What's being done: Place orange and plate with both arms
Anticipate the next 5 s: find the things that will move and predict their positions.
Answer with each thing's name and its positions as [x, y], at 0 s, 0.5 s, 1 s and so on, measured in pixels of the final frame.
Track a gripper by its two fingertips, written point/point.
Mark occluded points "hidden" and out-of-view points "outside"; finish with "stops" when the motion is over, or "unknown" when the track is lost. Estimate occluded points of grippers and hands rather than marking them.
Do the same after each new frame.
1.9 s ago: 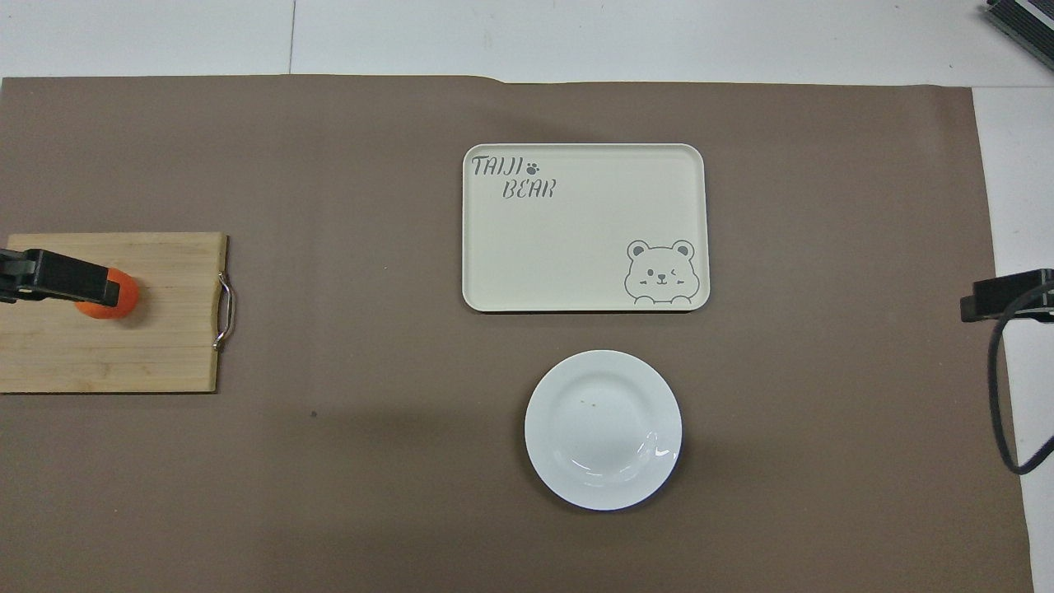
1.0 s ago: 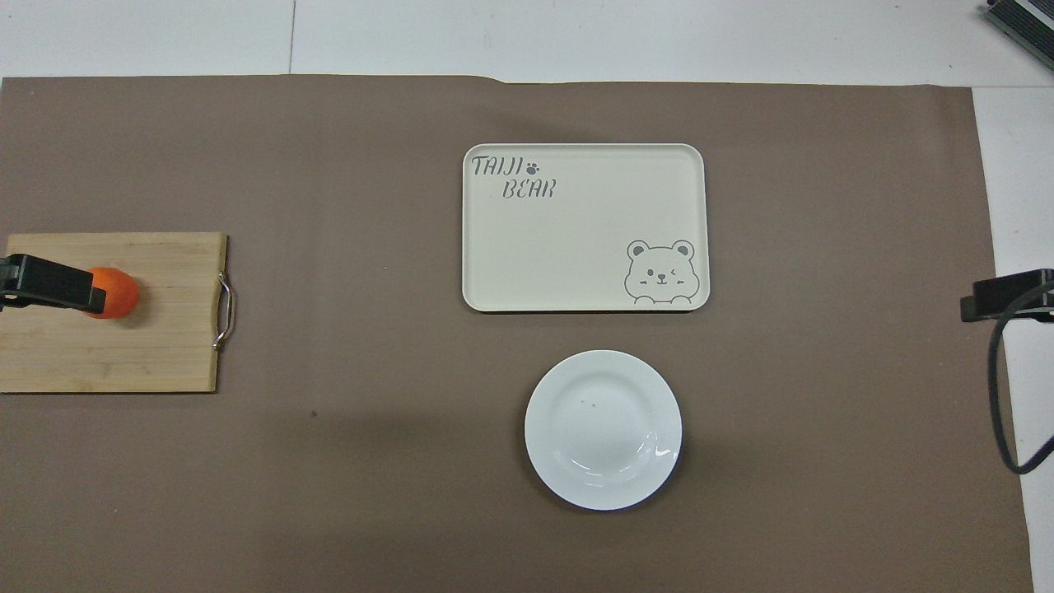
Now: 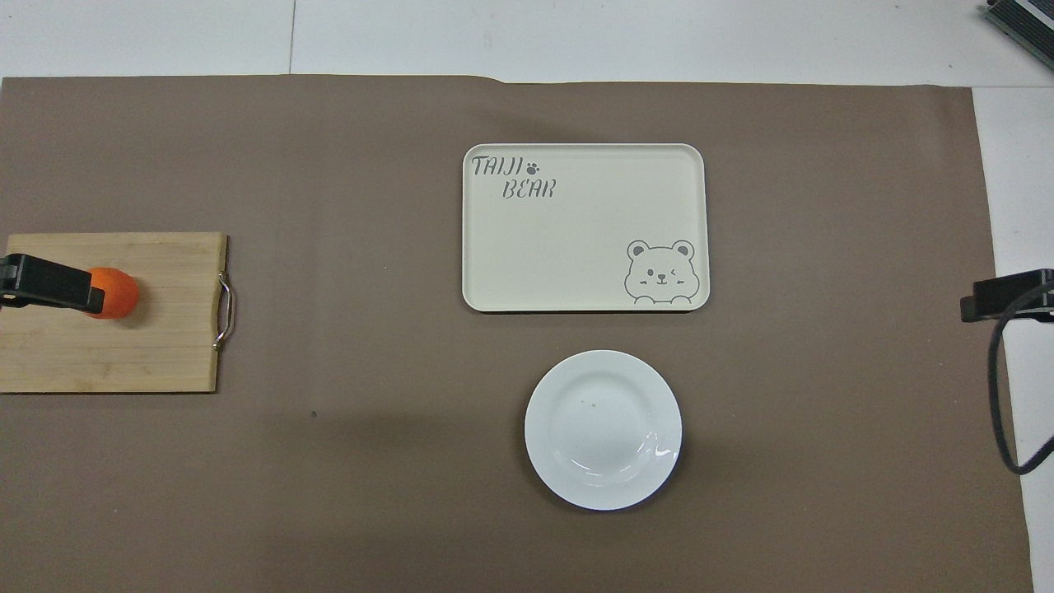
robot's left gripper: [91, 301]/outside [92, 301]/outside [93, 302]/outside [91, 302]/outside [91, 302]/outside [84, 301]/outside [35, 286]/outside [1, 274]/outside [44, 279]/outside [96, 285]/[31, 279] [122, 296]/[62, 290]

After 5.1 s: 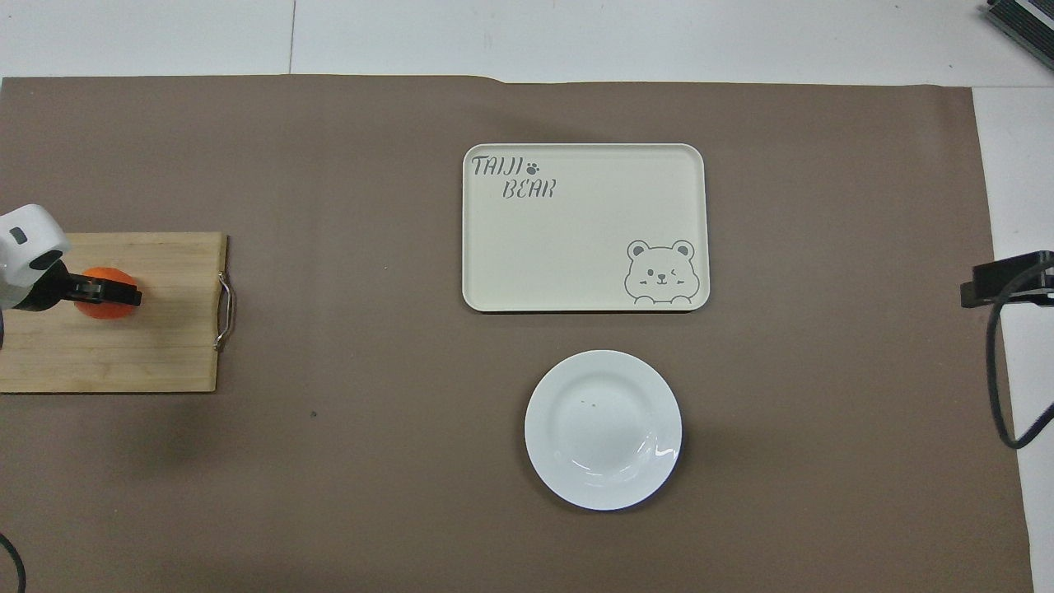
orange: [105, 293] [91, 280] [54, 265] [30, 261] [101, 260] [217, 276] [341, 301] hidden hidden [604, 423] hidden
robot's left gripper: [123, 297]/[66, 292] [107, 283]/[57, 279] [76, 264]/[14, 263] [52, 269]/outside [155, 265]/[83, 270] [315, 290]/[245, 299] [437, 321]/[374, 329] [557, 370]/[503, 380] [620, 420]/[571, 430] [625, 426]/[571, 436] [582, 366]/[519, 379]
robot's right gripper: outside/[971, 296] outside/[971, 299] outside/[971, 300] outside/[969, 303] outside/[969, 306] outside/[968, 307] outside/[968, 308] outside/[967, 309] outside/[966, 310] outside/[966, 310] [1050, 318]/[955, 310]

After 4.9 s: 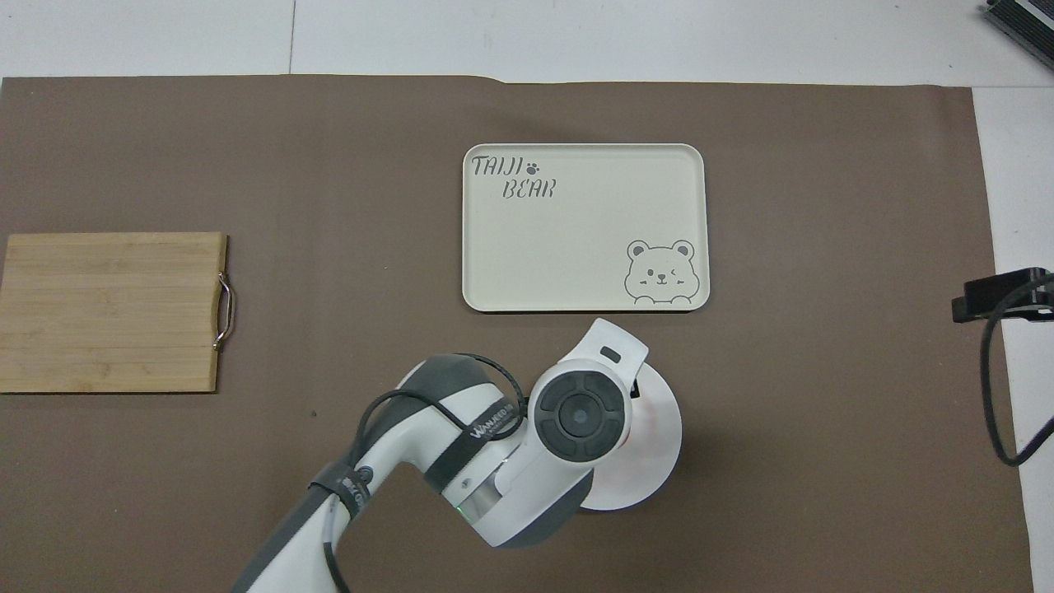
robot's left gripper: [602, 384]/[540, 397] [489, 296]/[423, 307] [325, 252]/[255, 256] [194, 262]/[111, 258] [111, 290]/[17, 284] stops
robot's right gripper: outside/[961, 310] [967, 321]/[890, 322] [836, 353]/[785, 357] [773, 383]/[740, 393] [734, 413]/[709, 422] [714, 422]/[691, 425] [683, 426]/[658, 427] [682, 429]/[657, 429] [675, 436]/[651, 434] [661, 439]/[647, 437] [653, 438]/[652, 438]

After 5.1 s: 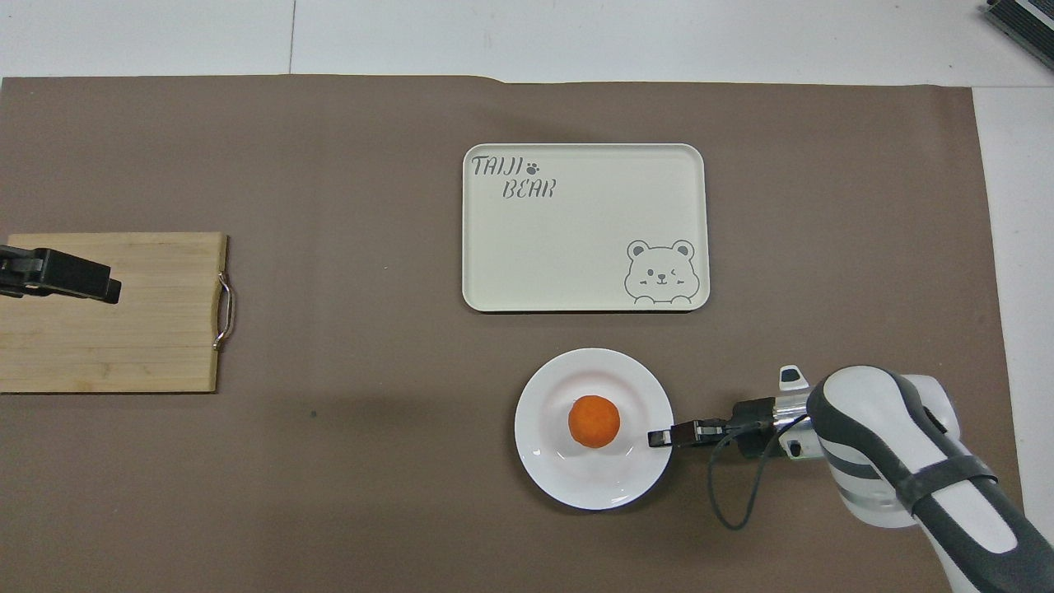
orange: [595, 422] [588, 404] [580, 359] [577, 315] [579, 263] [582, 224] [584, 211] [586, 215] stops
white round plate: [593, 428] [588, 411] [580, 361] [579, 317] [581, 266] [583, 230] stops
robot's right gripper: [653, 438]/[652, 438] [646, 427]/[645, 426] [640, 377]/[639, 377] [638, 313]/[637, 313] [640, 256]/[639, 254] [634, 249]/[633, 248] [638, 247]/[638, 246] [638, 252]/[637, 251] [643, 257]/[634, 247] [666, 259]/[642, 236] [719, 259]/[680, 246]

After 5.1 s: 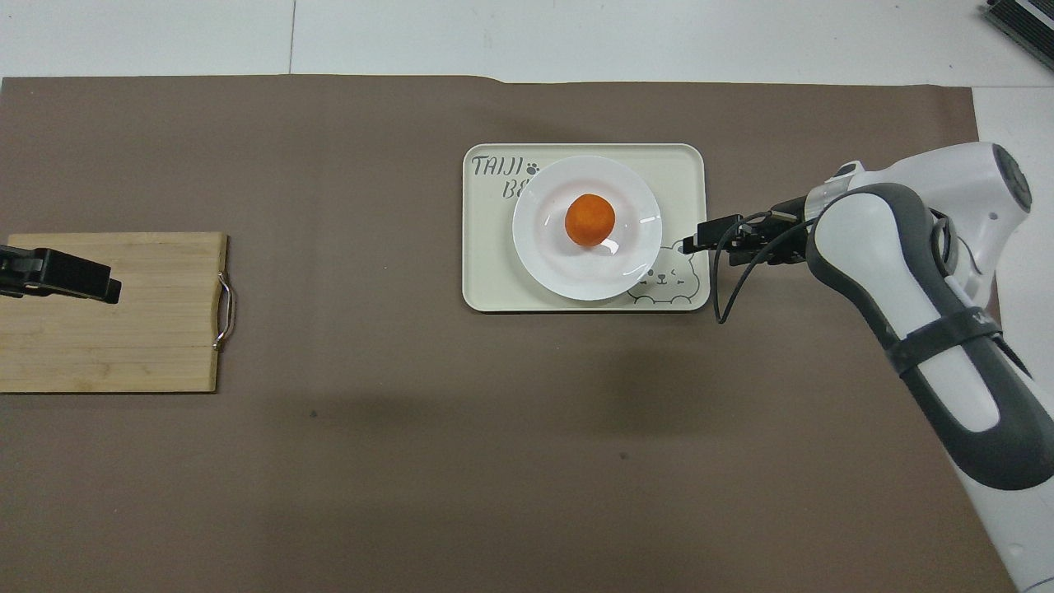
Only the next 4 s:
robot's right gripper: [728, 258]/[686, 246] [809, 271]/[750, 262] [925, 287]/[857, 274] [1012, 309]/[929, 297] outside/[999, 299] outside/[977, 315] outside/[964, 337] [1052, 337]/[955, 332] outside/[959, 327]

